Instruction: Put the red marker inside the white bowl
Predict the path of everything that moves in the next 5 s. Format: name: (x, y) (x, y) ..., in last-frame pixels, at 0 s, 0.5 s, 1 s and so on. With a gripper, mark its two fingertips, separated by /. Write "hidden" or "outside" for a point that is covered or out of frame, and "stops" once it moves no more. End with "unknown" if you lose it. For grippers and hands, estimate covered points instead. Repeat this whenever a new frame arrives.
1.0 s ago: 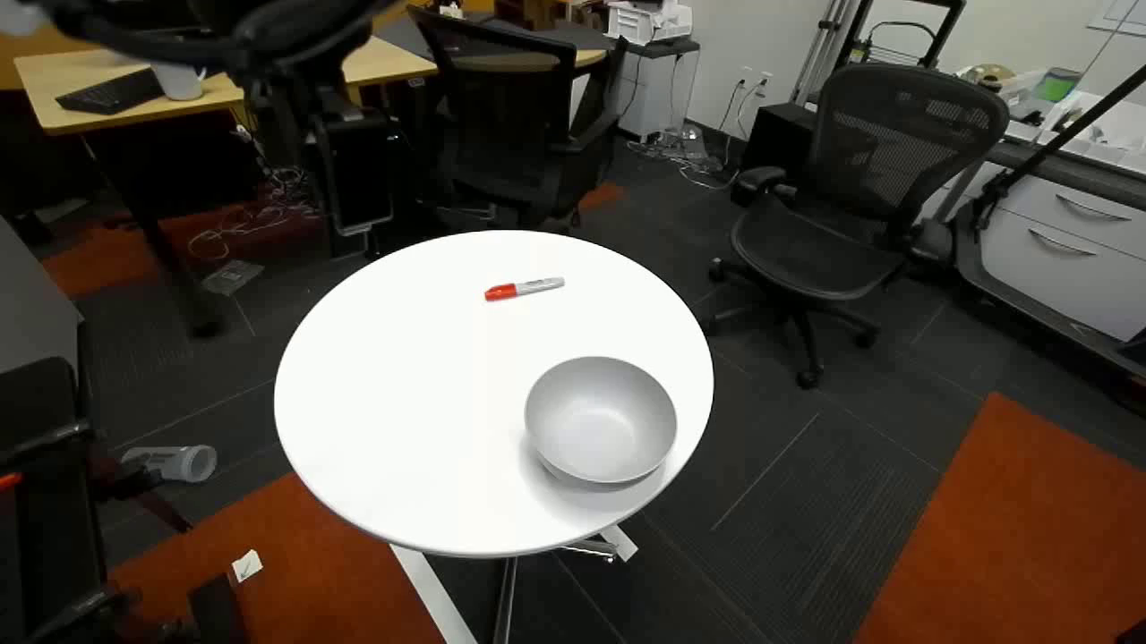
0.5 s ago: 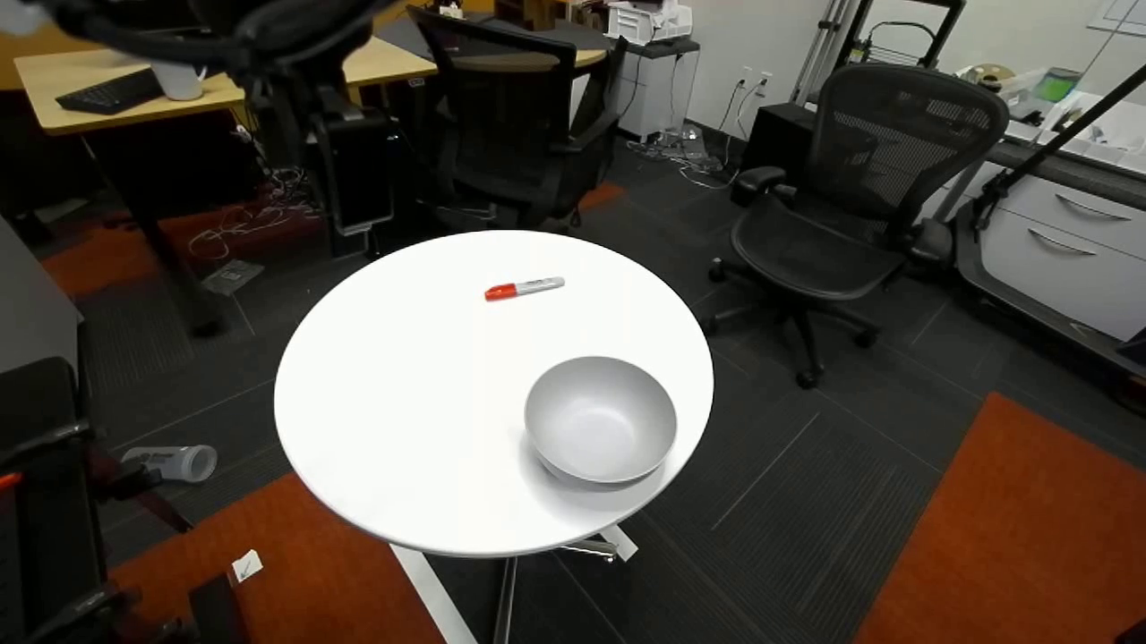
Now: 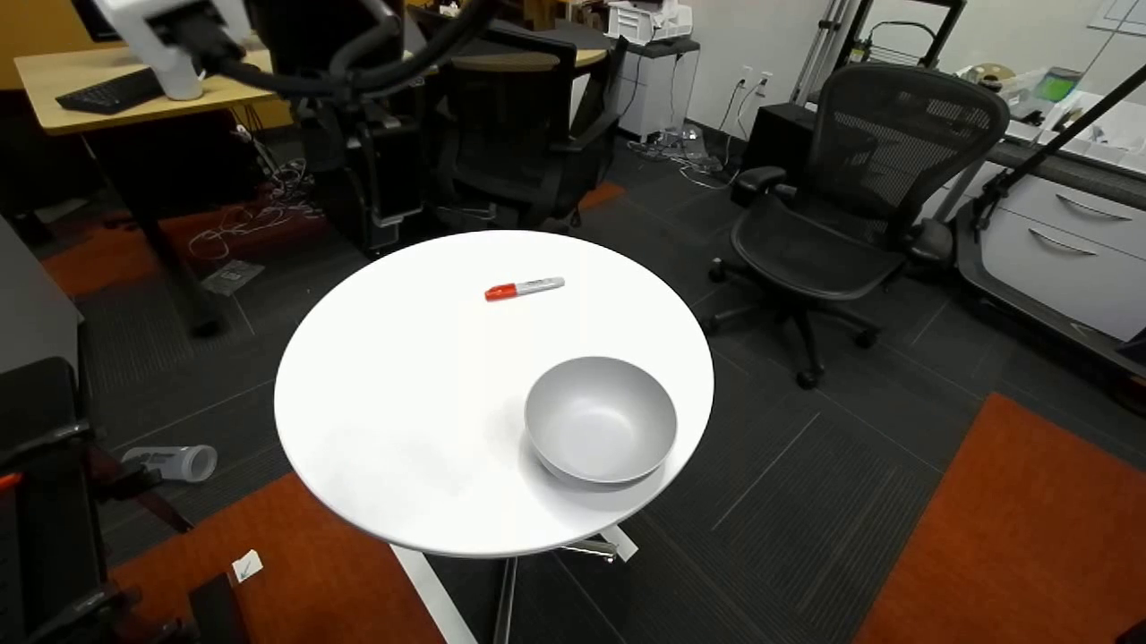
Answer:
gripper: (385, 238)/(328, 170) (433, 246)/(388, 189) (474, 249)/(438, 200) (499, 247)/(466, 204) (521, 260)/(497, 218) (540, 277)/(521, 237) (548, 294)/(531, 257) (549, 306)/(531, 273) (548, 309)/(533, 284) (545, 298)/(540, 291) (554, 282)/(548, 275)

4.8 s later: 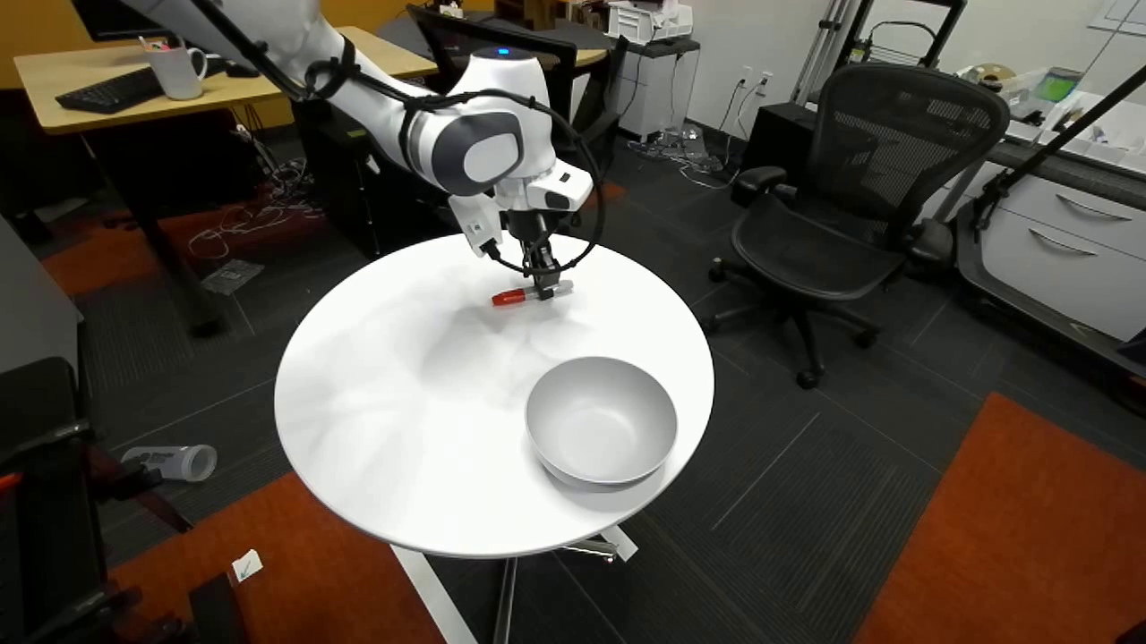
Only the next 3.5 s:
red-capped marker: (532, 293) (545, 256) (560, 246) (574, 237) (581, 275) (588, 317) (596, 368) (605, 427)
gripper: (547, 295)/(543, 288) (562, 259)/(556, 251) (579, 248)/(574, 239) (596, 242)/(591, 232) (618, 280)/(616, 266) (618, 333)/(618, 316) (609, 367)/(612, 349) (604, 396)/(613, 348)

